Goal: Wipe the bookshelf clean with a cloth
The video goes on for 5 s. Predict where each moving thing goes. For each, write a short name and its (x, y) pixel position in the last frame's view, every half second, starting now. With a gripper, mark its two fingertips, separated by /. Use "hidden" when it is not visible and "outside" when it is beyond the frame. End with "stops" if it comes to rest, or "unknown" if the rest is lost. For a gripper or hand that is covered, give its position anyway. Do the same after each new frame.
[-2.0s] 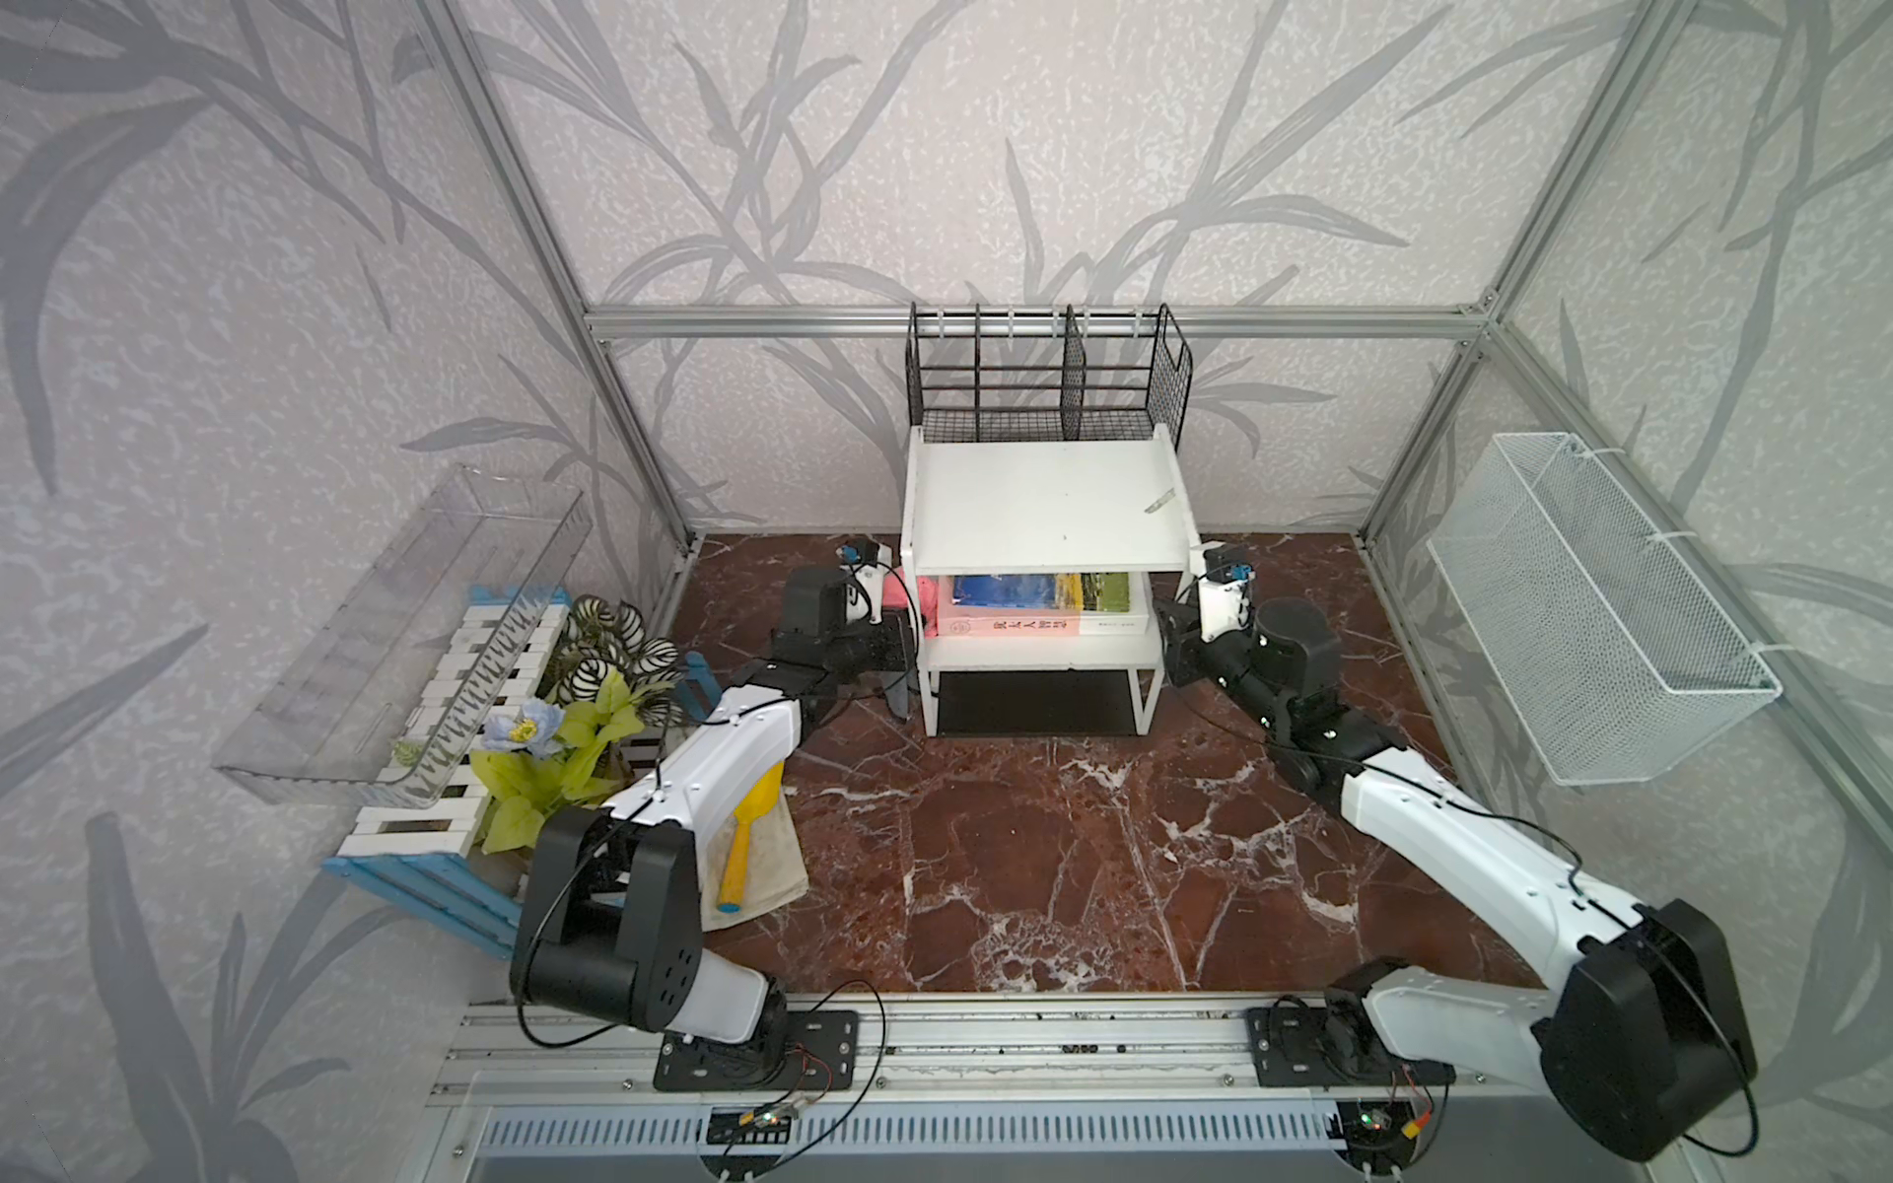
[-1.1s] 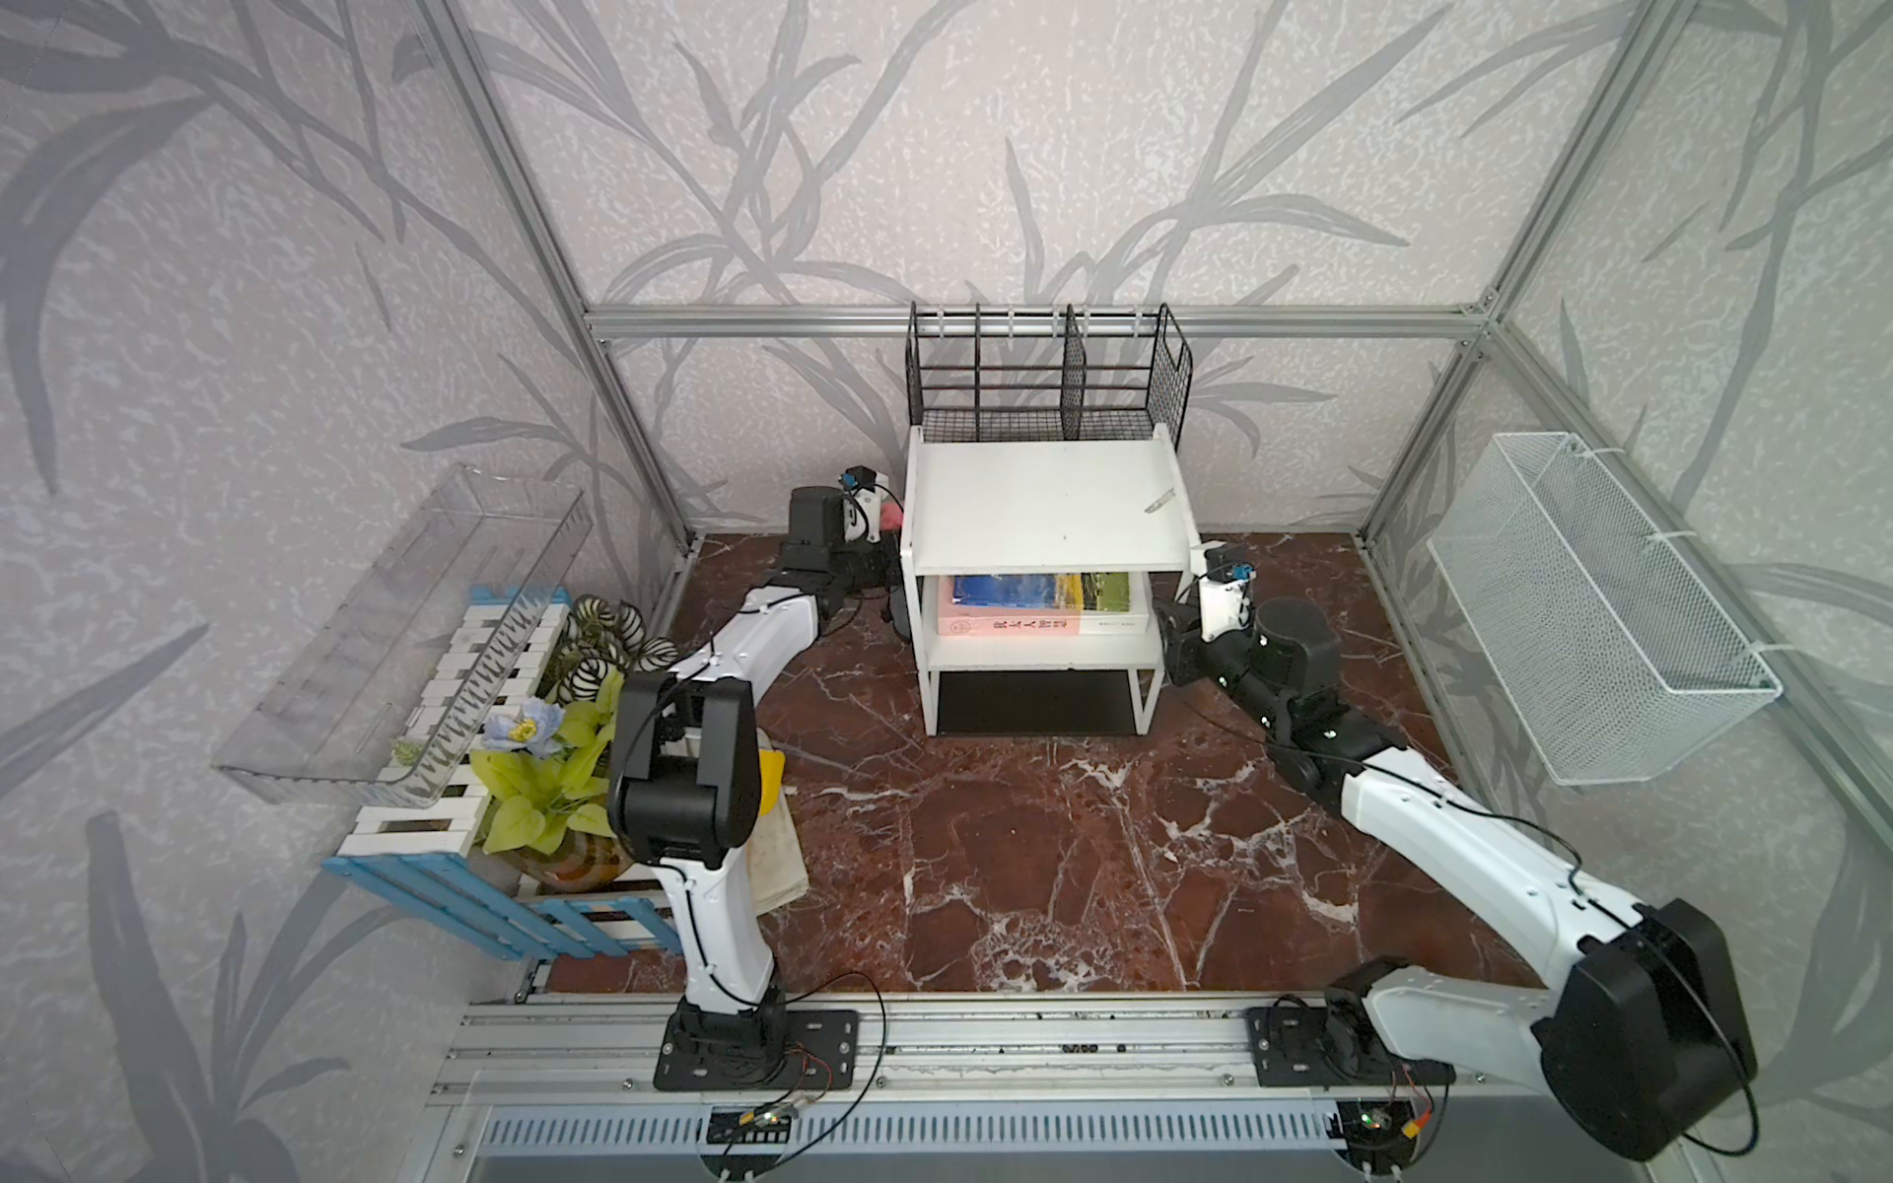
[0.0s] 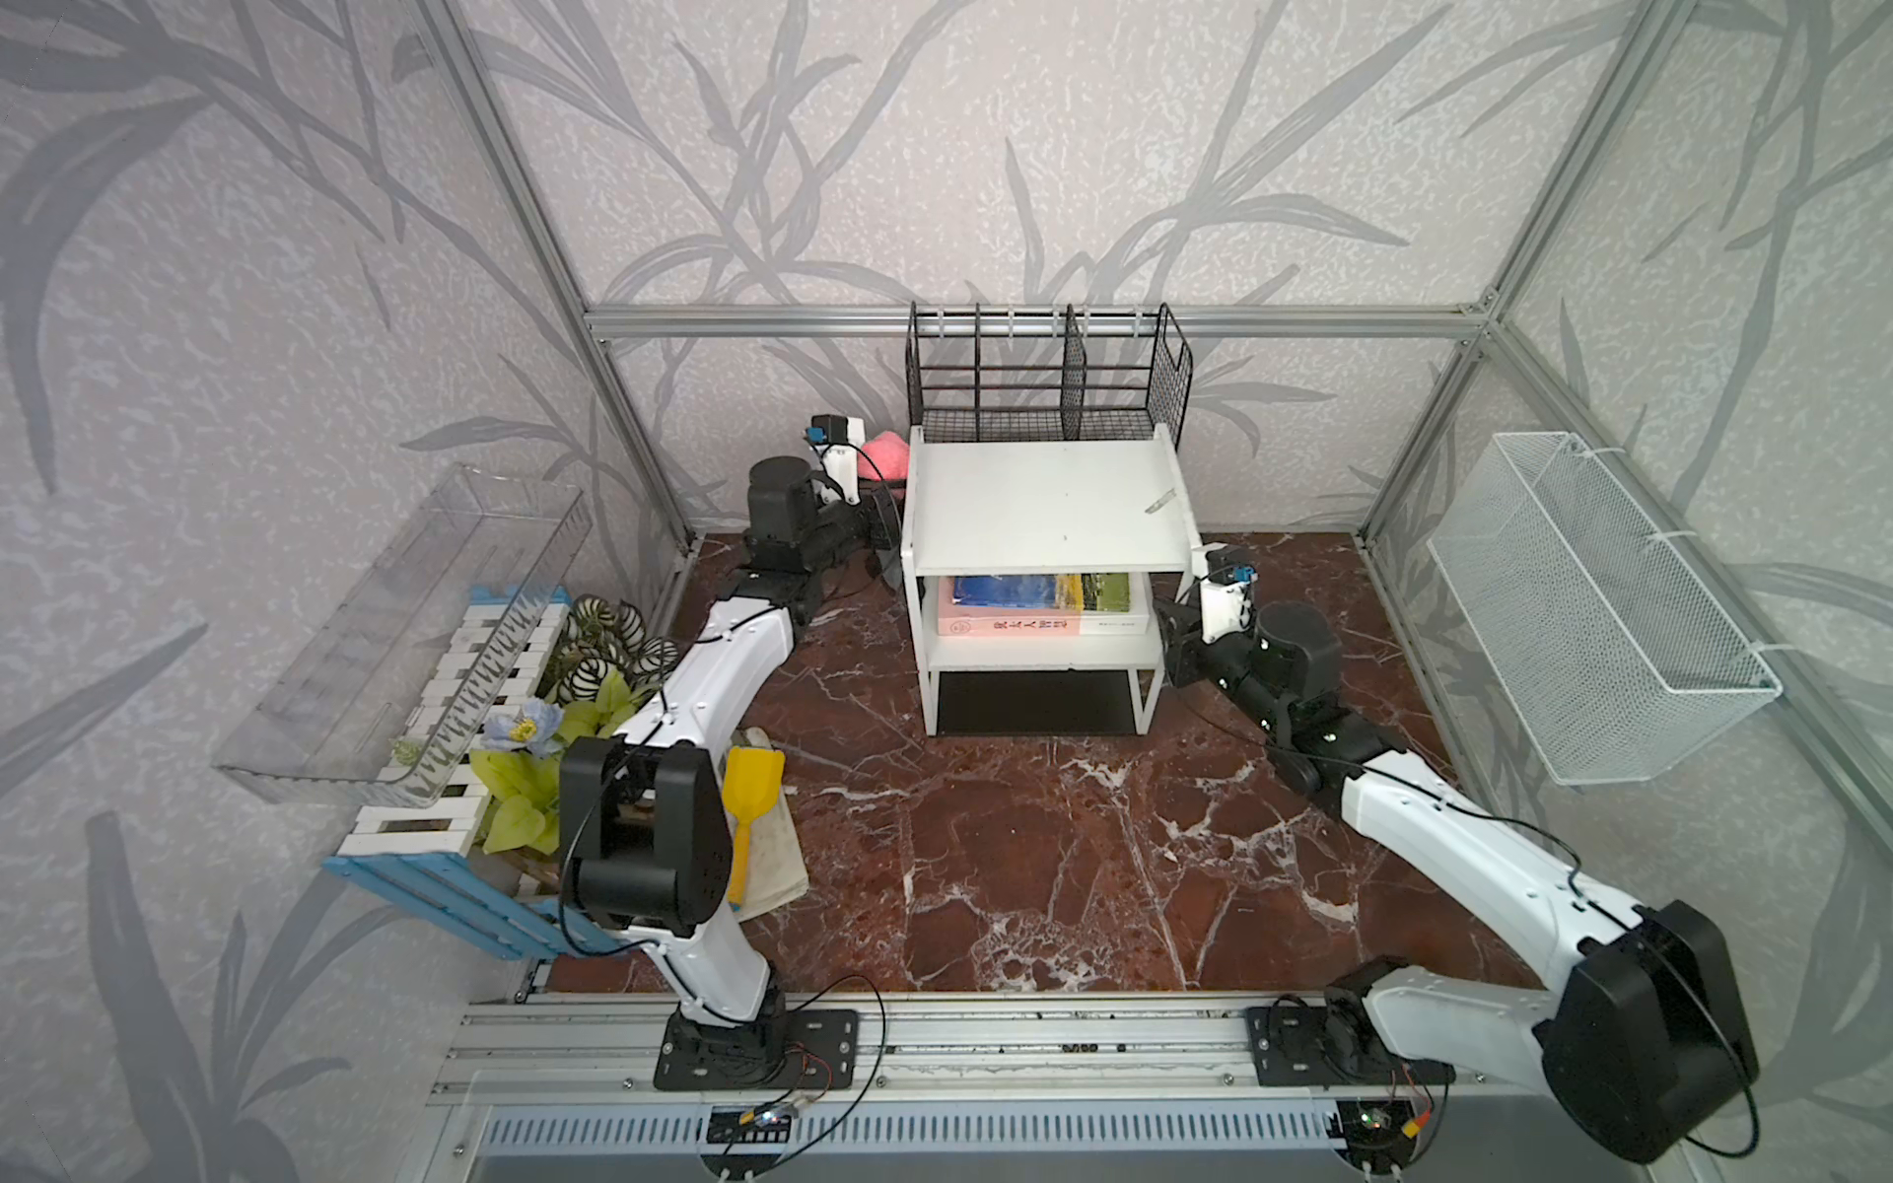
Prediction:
pink and grey cloth: (890, 491) (893, 501) (885, 490) (883, 492) (892, 519) (897, 530) (888, 517) (860, 600) (893, 625) (924, 626) (915, 648)
robot's left gripper: (910, 487)/(914, 487) (896, 464)/(899, 464) (915, 550)/(918, 550) (909, 494)/(913, 494) (905, 476)/(908, 476) (917, 543)/(920, 543) (919, 502)/(923, 502) (840, 570)/(844, 569) (903, 636)/(907, 638) (943, 657)/(947, 658) (915, 582)/(920, 584)

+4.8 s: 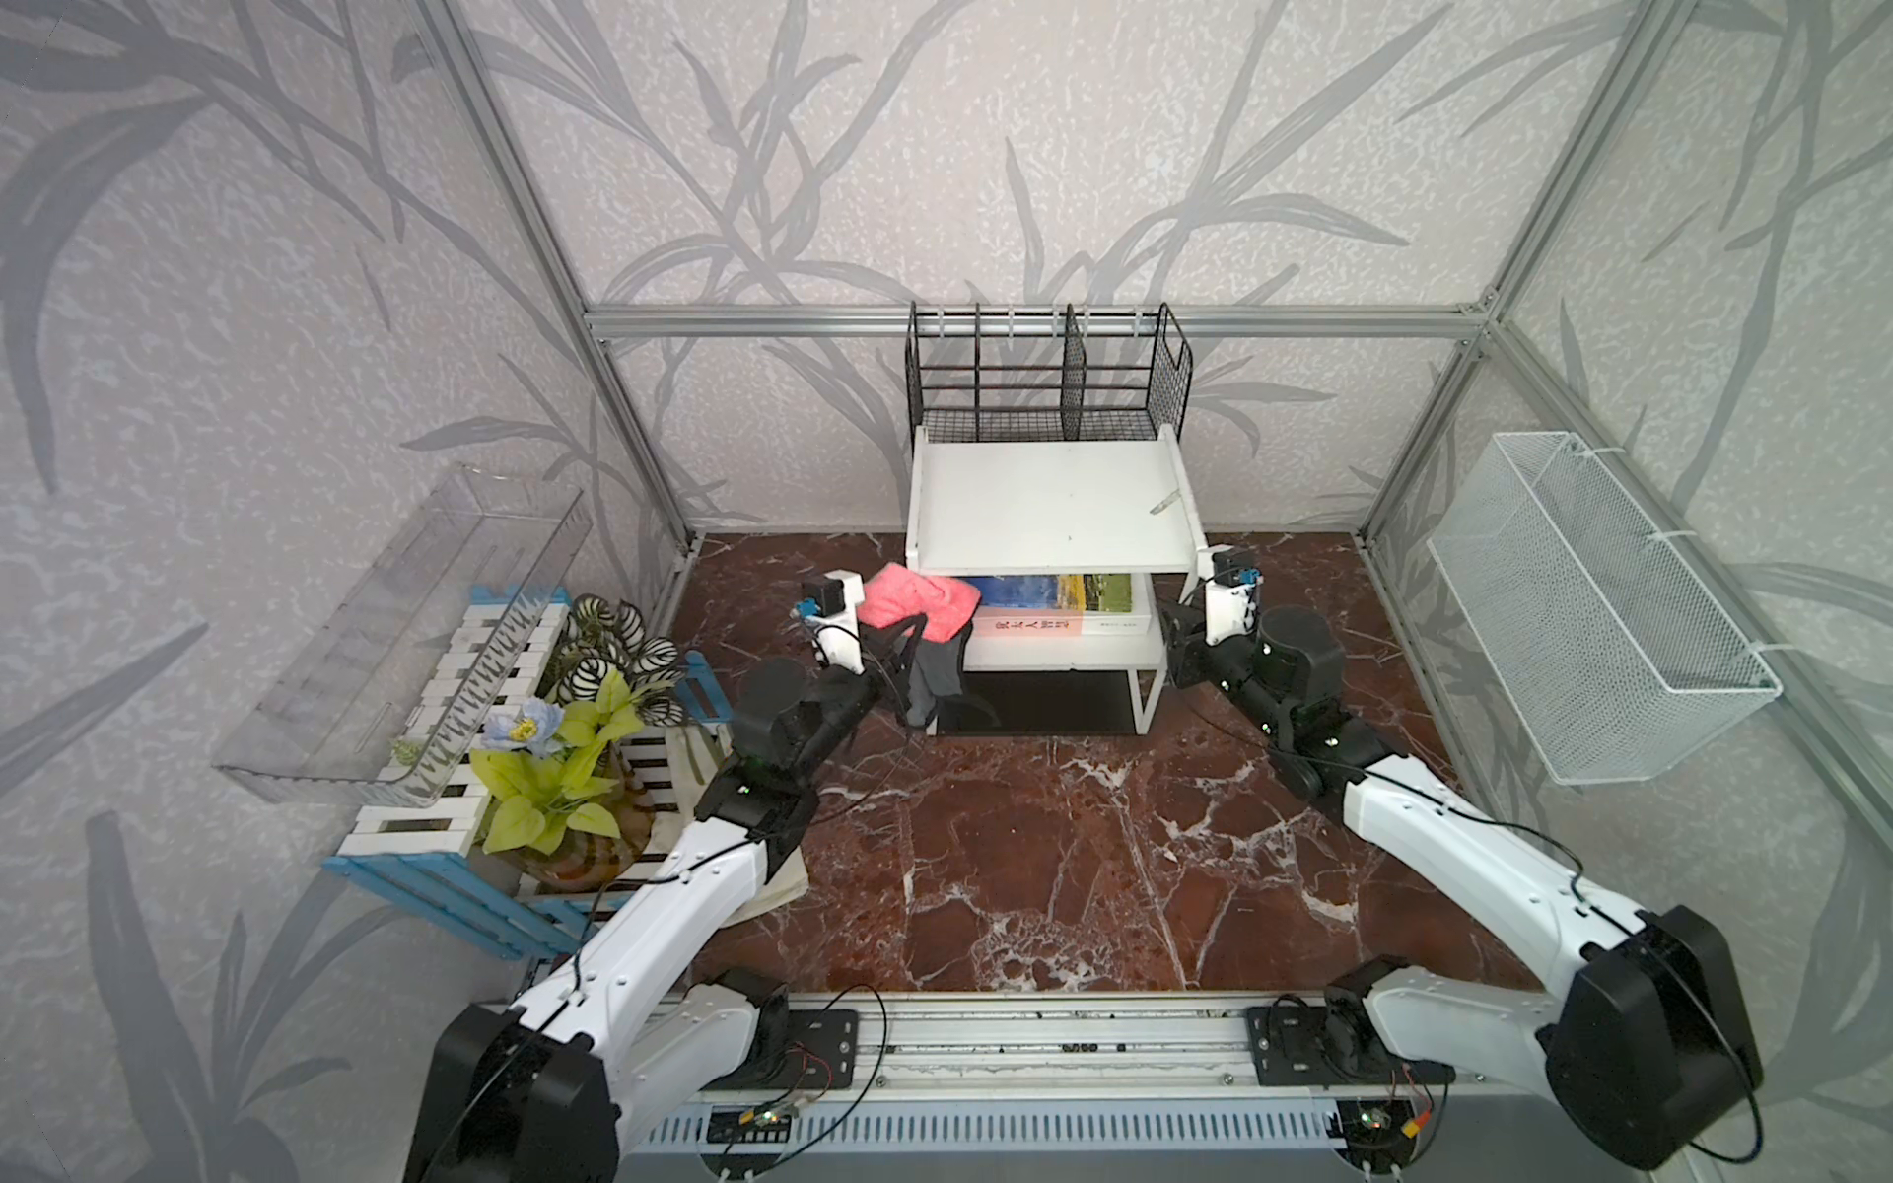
pink and grey cloth: (923, 630) (902, 674) (858, 574) (878, 656) (890, 703) (931, 700) (983, 690) (1053, 672) (1108, 662) (1032, 675) (1025, 667)
robot's left gripper: (912, 613)/(916, 614) (888, 662)/(892, 662) (866, 576)/(870, 575) (907, 662)/(911, 662) (912, 720)/(915, 720) (944, 675)/(947, 674) (976, 663)/(980, 663) (970, 648)/(975, 649) (1141, 666)/(1145, 668) (985, 680)/(989, 681) (995, 663)/(1000, 663)

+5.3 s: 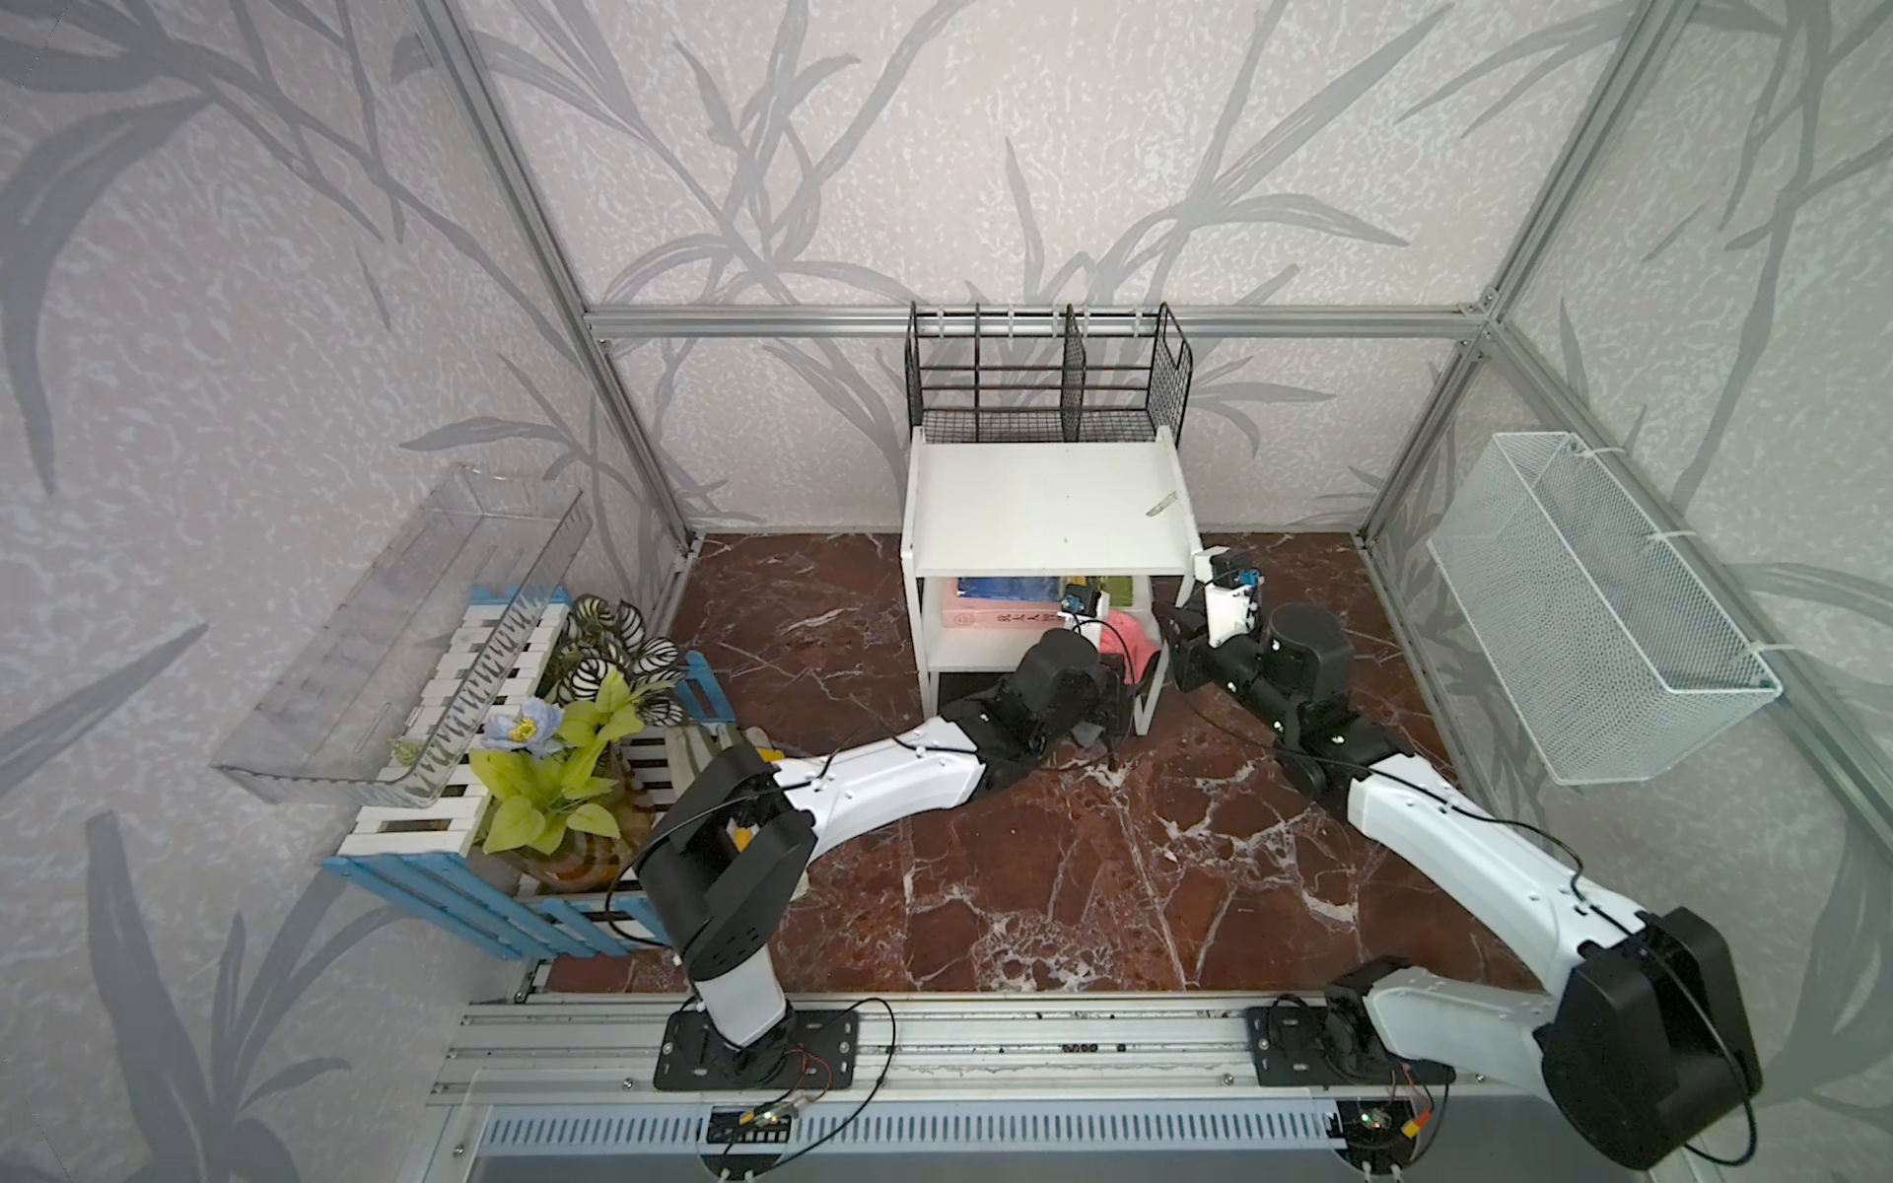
pink and grey cloth: (1115, 662) (1072, 680) (1083, 739) (1106, 735) (1261, 728) (1227, 646) (1205, 580) (1194, 631) (1193, 694) (1159, 684) (1173, 606)
robot's left gripper: (1110, 657)/(1114, 658) (1058, 668)/(1062, 670) (1087, 739)/(1088, 743) (1094, 730)/(1097, 747) (900, 642)/(978, 664) (876, 589)/(930, 599) (922, 592)/(930, 594) stops
robot's right gripper: (1151, 609)/(1160, 606) (1156, 662)/(1209, 644) (1120, 745)/(1132, 715) (1094, 720)/(1095, 716) (1268, 704)/(1272, 705) (1230, 608)/(1232, 611) (1167, 635)/(1168, 638) (1185, 588)/(1187, 591) (1194, 656)/(1199, 653) (1164, 659)/(1170, 656) (1185, 579)/(1191, 575)

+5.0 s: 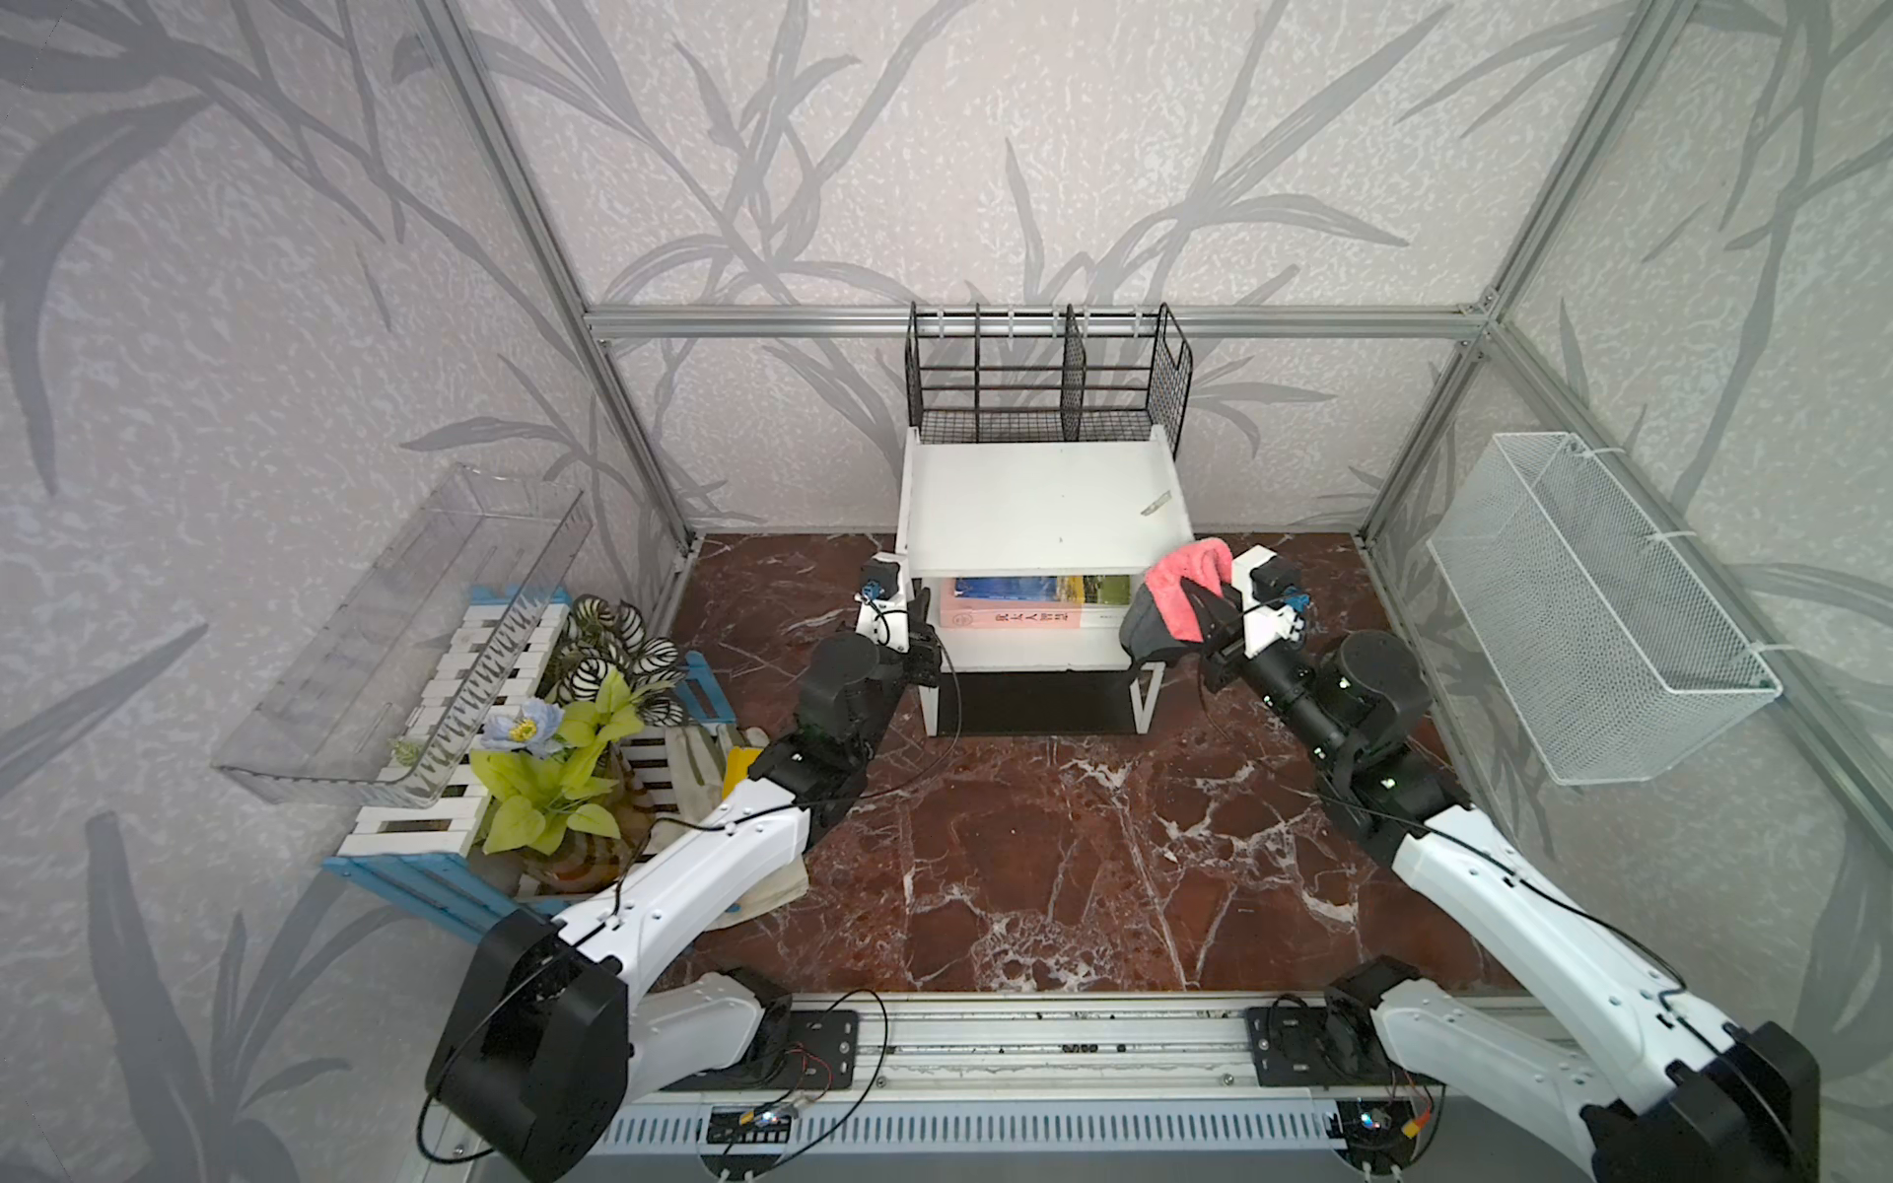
pink and grey cloth: (1174, 600) (1194, 690) (1189, 615) (1180, 621) (1169, 610) (1165, 608) (1175, 609) (1206, 587) (1174, 568) (1170, 593) (1165, 586)
robot's right gripper: (1184, 581)/(1190, 577) (1229, 628)/(1234, 628) (1189, 614)/(1193, 616) (1172, 619)/(1175, 620) (1153, 614)/(1156, 615) (1153, 561)/(1156, 562) (1156, 605)/(1160, 604) (1208, 567)/(1212, 568) (1155, 547)/(1158, 547) (1155, 584)/(1159, 583) (1172, 548)/(1176, 548)

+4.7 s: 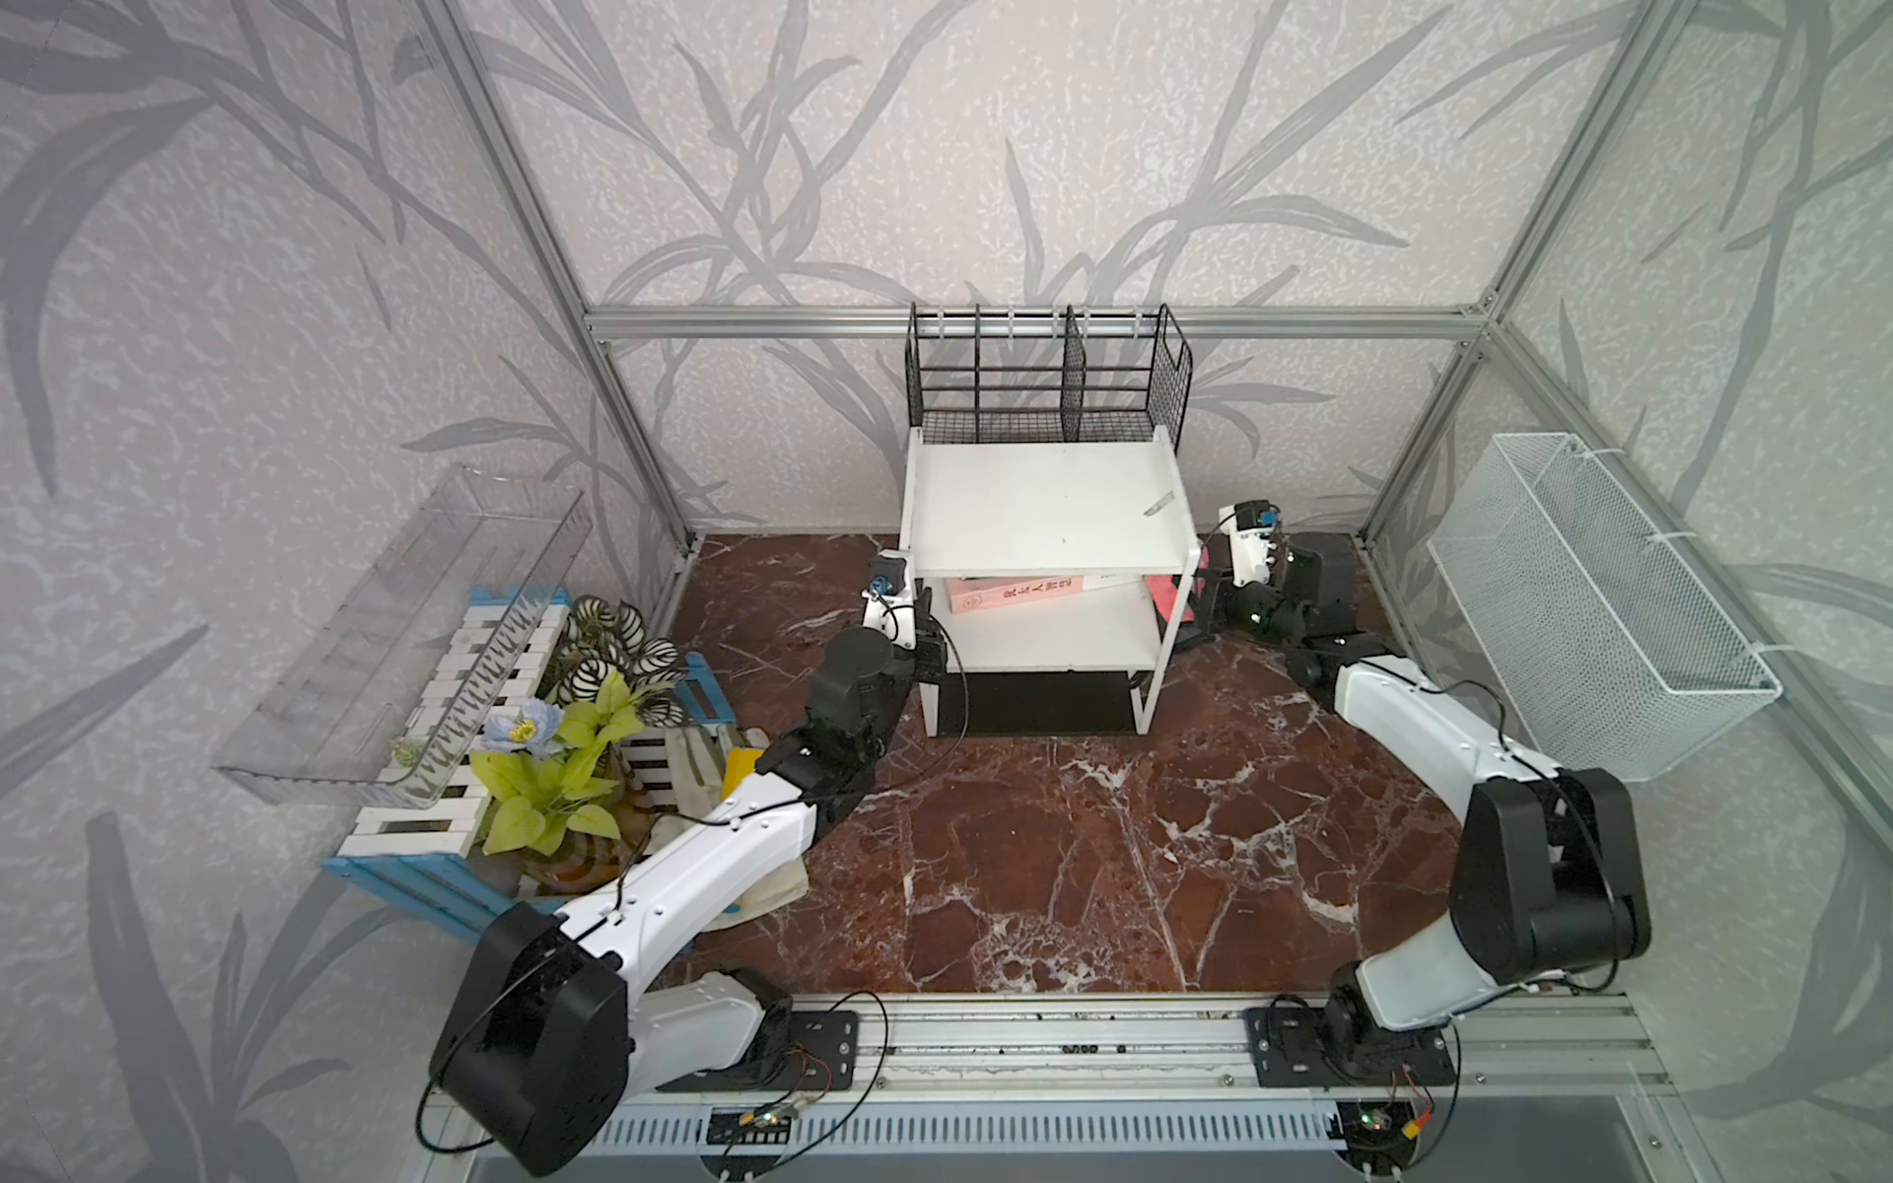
pink and grey cloth: (1174, 600) (1159, 577) (1159, 591) (1162, 612) (1158, 559) (1158, 549) (1171, 524) (1173, 540) (1189, 489) (1178, 539) (1219, 421)
robot's right gripper: (1177, 575)/(1181, 575) (1149, 542)/(1153, 542) (1141, 576)/(1144, 574) (1150, 606)/(1154, 605) (1143, 539)/(1147, 540) (1157, 490)/(1162, 489) (1163, 480)/(1167, 480) (1166, 534)/(1170, 535) (1213, 437)/(1215, 439) (1162, 582)/(1165, 585) (1214, 384)/(1217, 385)

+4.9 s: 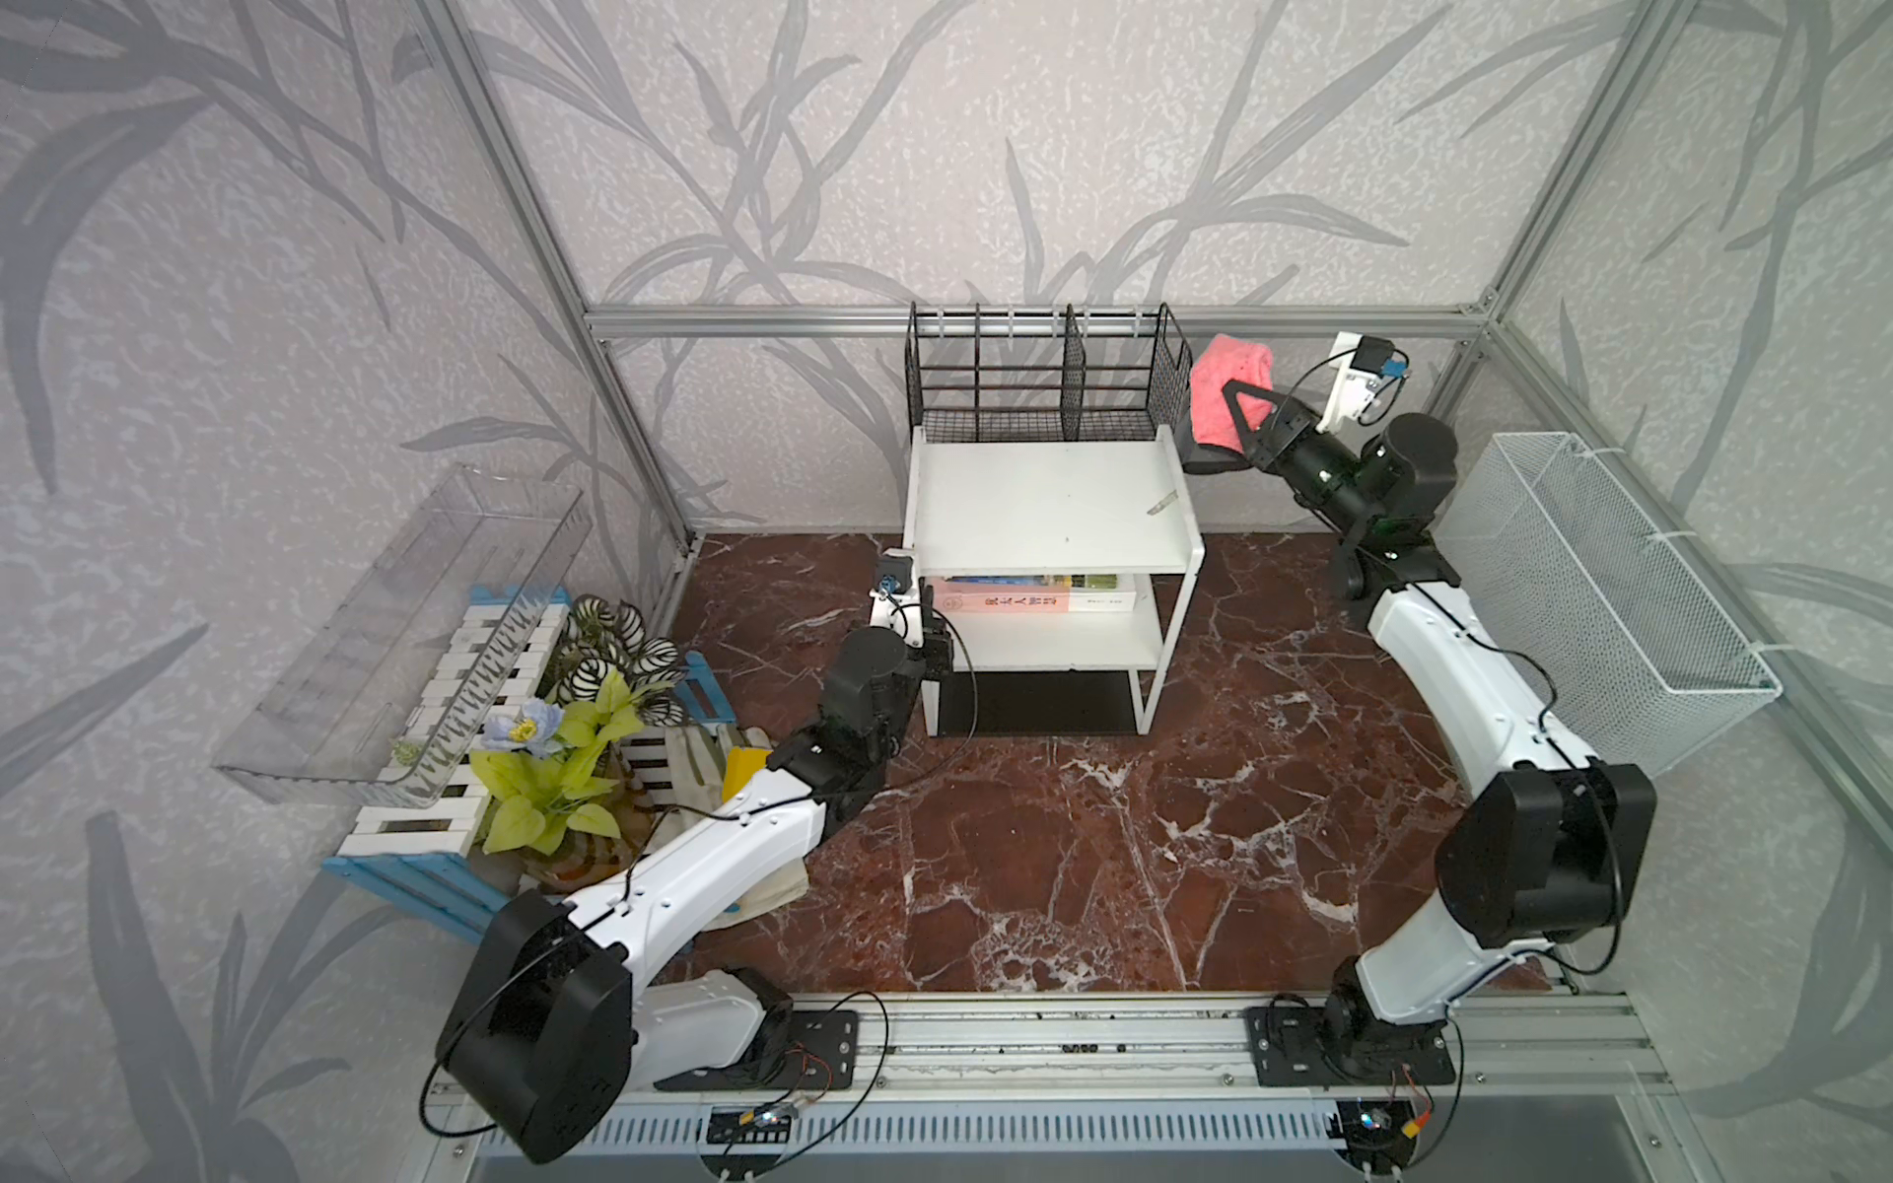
pink and grey cloth: (1222, 405) (1210, 487) (1177, 491) (1169, 503) (1155, 533) (1043, 537) (1109, 516) (1102, 435) (1095, 482) (1055, 468) (997, 438)
robot's right gripper: (1224, 387)/(1227, 389) (1189, 464)/(1191, 465) (1169, 526)/(1173, 525) (1134, 418)/(1139, 416) (1183, 555)/(1188, 551) (1007, 565)/(1011, 559) (1140, 521)/(1145, 516) (1096, 424)/(1102, 421) (1079, 518)/(1085, 513) (1021, 495)/(1027, 491) (979, 447)/(984, 444)

